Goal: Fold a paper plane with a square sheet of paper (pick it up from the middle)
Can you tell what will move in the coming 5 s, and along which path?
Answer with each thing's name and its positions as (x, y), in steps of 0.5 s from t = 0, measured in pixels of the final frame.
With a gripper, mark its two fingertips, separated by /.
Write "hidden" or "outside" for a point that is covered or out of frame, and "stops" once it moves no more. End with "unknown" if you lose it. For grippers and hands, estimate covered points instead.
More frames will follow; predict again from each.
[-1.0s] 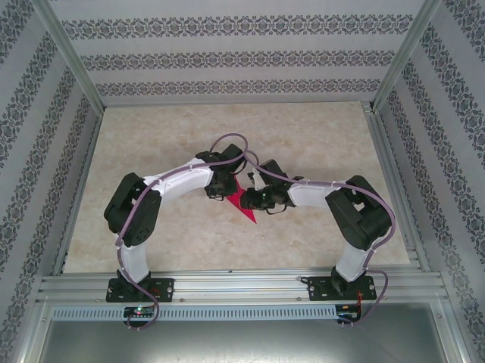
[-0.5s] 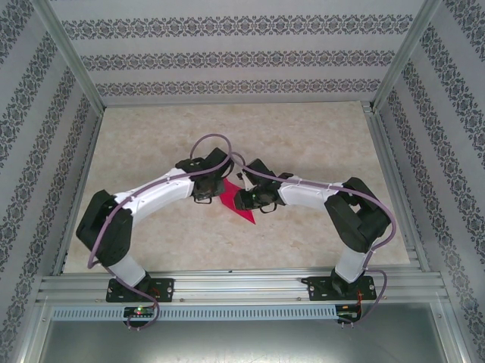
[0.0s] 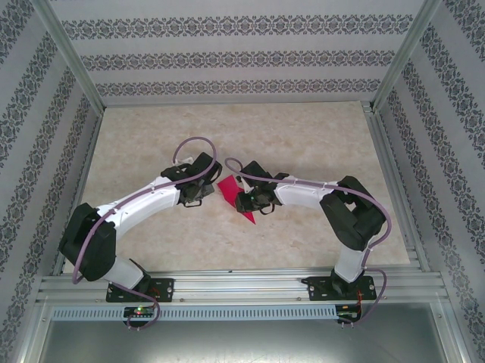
red folded paper plane: (236, 197) (236, 197) (236, 197) (236, 197) (236, 197) (236, 197) (241, 189) (244, 182) stops
robot's left gripper: (194, 190)/(202, 187) (187, 190)/(195, 185) (184, 189)/(195, 183) (197, 196)/(212, 189) (212, 199)/(223, 191) (216, 200)/(221, 197) (209, 190)/(216, 186) (196, 190)/(203, 185) stops
robot's right gripper: (239, 207)/(245, 206) (239, 206)/(244, 205) (238, 206)/(244, 204) (239, 206)/(244, 205) (239, 206)/(244, 205) (239, 206)/(244, 205) (244, 198)/(245, 198) (247, 188)/(248, 188) (246, 190)/(249, 190) stops

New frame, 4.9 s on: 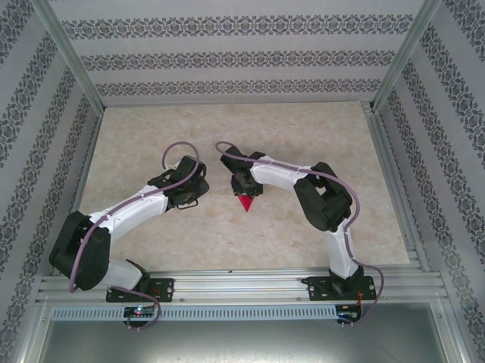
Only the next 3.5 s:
robot's left gripper: (195, 191)/(202, 186) (192, 189)/(200, 184) (186, 185)/(196, 179) (170, 186)/(190, 176) (136, 177)/(164, 167) (127, 181)/(154, 175) (137, 176)/(163, 173) (139, 174)/(165, 172)
robot's right gripper: (243, 192)/(251, 192) (243, 191)/(251, 190) (242, 185)/(252, 185) (263, 159)/(277, 160) (326, 162)/(353, 166) (319, 165)/(344, 167) (313, 171)/(338, 171) (318, 163)/(344, 165)

